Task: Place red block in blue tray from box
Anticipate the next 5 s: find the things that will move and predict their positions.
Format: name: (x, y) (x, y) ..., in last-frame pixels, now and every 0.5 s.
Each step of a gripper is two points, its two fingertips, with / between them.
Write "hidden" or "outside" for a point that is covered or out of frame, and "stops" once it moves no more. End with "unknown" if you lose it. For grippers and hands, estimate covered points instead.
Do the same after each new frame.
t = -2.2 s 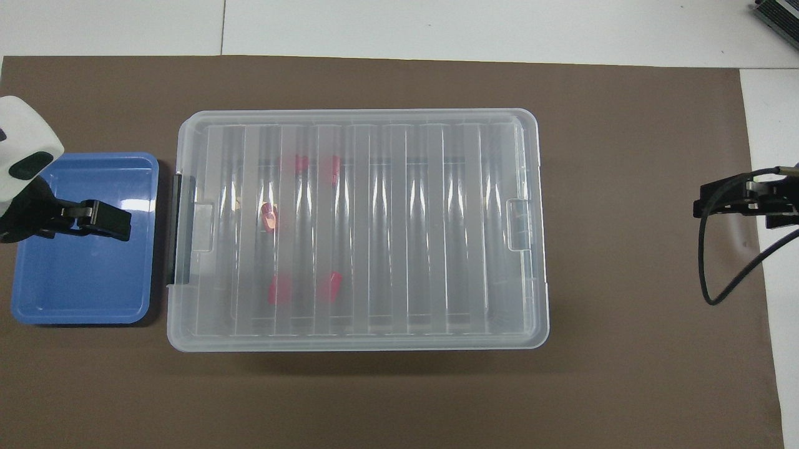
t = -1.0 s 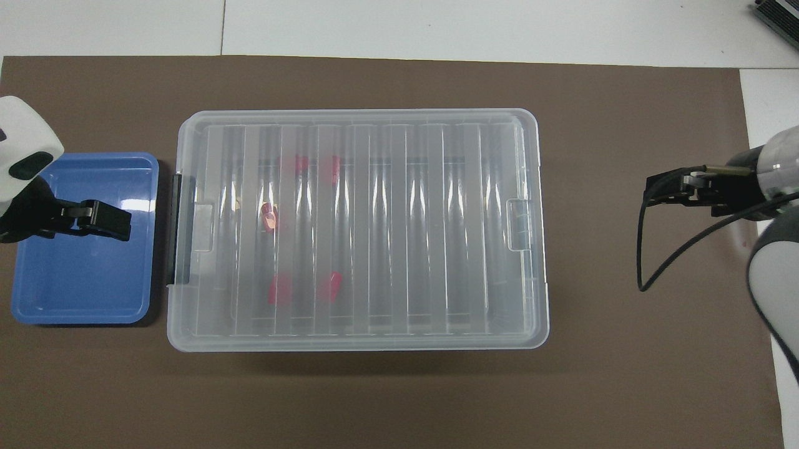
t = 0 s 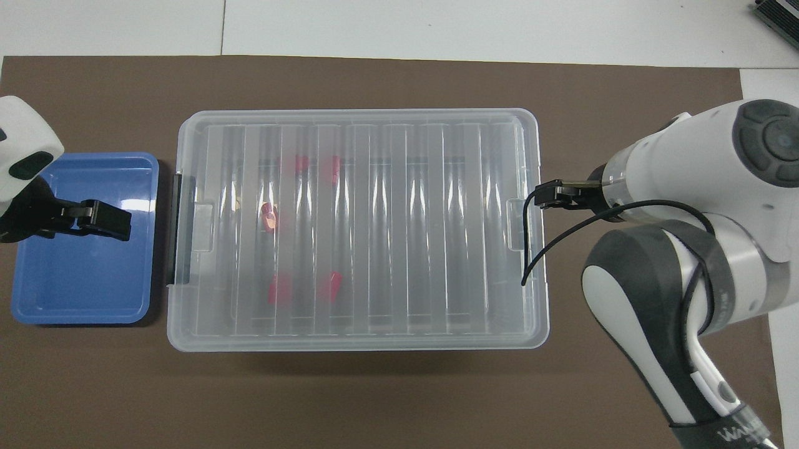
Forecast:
clear plastic box lid: (358, 229) (358, 229) (361, 229) (393, 228) (429, 227) (465, 227) (483, 227) (494, 227) stops
robot's left gripper: (121, 231)/(51, 230) (121, 231)/(51, 230) (121, 231)/(51, 230) (121, 231)/(51, 230) (121, 231)/(50, 230) (120, 231)/(50, 230) (120, 231)/(50, 230) (130, 225)/(59, 228) (215, 212)/(158, 229) (270, 205)/(222, 221) (278, 207)/(233, 222)
robot's right gripper: (583, 211)/(531, 207) (580, 217)/(530, 213) (593, 217)/(543, 213) (622, 212)/(573, 207) (653, 209)/(603, 203) (687, 209)/(637, 204) (713, 210)/(662, 206) (716, 210)/(666, 207) (715, 209)/(664, 206) (724, 217)/(667, 212) (723, 222)/(660, 212)

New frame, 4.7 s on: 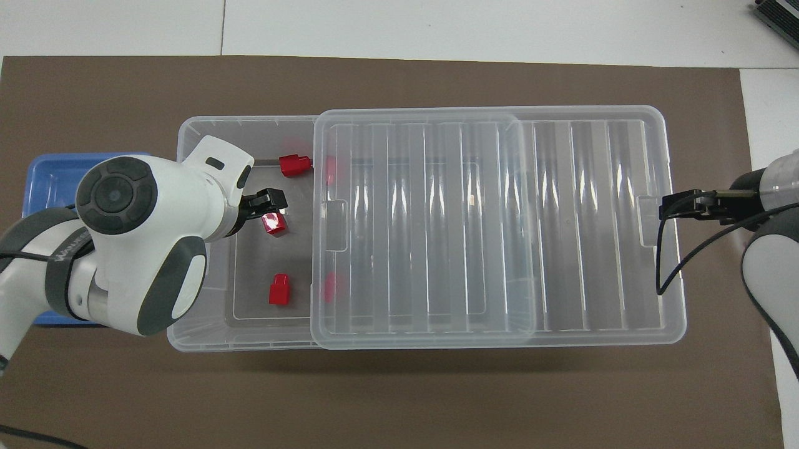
red block: (272, 218) (272, 218) hidden hidden hidden (250, 210) (230, 207) (77, 199) (45, 199) (79, 214) (103, 228)
robot's left gripper: (275, 205)/(228, 220) (283, 209)/(240, 224) (295, 216)/(253, 230) (291, 219)/(260, 228) (281, 220)/(266, 225) (260, 210)/(242, 215) (227, 211)/(206, 214) (85, 209)/(61, 208) (45, 213)/(24, 210) (86, 224)/(67, 223) (114, 241)/(97, 242)
robot's right gripper: (717, 222)/(658, 216) (742, 218)/(675, 206) (742, 212)/(672, 203) (734, 216)/(665, 207) (733, 223)/(664, 214) (735, 223)/(666, 215) (740, 223)/(671, 214) stops

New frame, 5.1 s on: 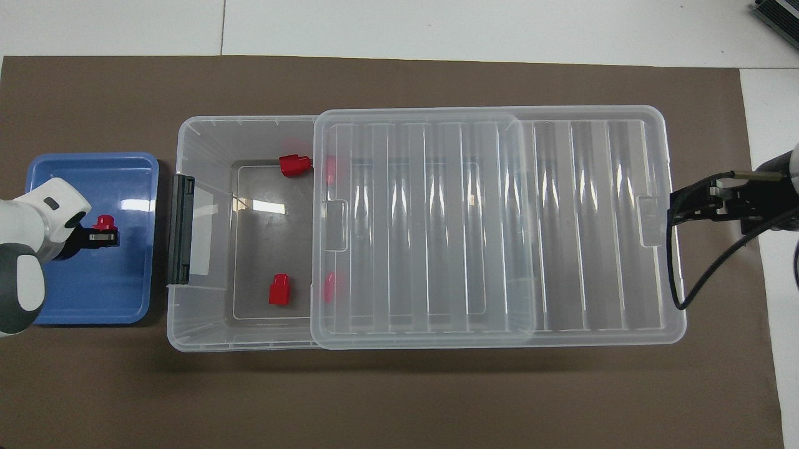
clear plastic box lid: (494, 227) (494, 227) (494, 227) (494, 227) (494, 227) (487, 227) (448, 228) (418, 228) (377, 229) (365, 229) (360, 229)
red block: (105, 229) (115, 233) stops
robot's left gripper: (116, 242)/(99, 243) (123, 242)/(106, 243) (126, 241)/(110, 242) (128, 239)/(111, 240) (138, 239)/(97, 241) (139, 238)/(94, 240) (124, 223)/(77, 225) (118, 212)/(65, 211) (104, 213)/(46, 211) (131, 212)/(67, 212) (160, 232)/(96, 233)
robot's right gripper: (742, 225)/(674, 217) (742, 226)/(674, 217) (739, 209)/(678, 202) (707, 201)/(700, 200) (695, 195)/(695, 195) (671, 193)/(670, 193) (629, 194)/(629, 194) (592, 202)/(591, 202) (567, 207)/(566, 207) (557, 209)/(557, 209) (552, 210)/(552, 210)

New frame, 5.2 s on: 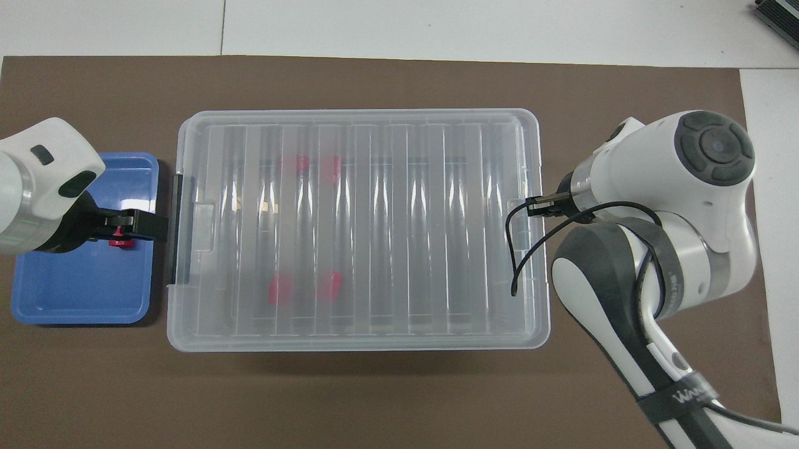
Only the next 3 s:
robot's right gripper: (552, 210)/(552, 210) (590, 202)/(589, 202) (682, 205)/(639, 202) (794, 200)/(724, 189) (784, 215)/(713, 206) (760, 220)/(691, 214) (756, 222)/(687, 216)

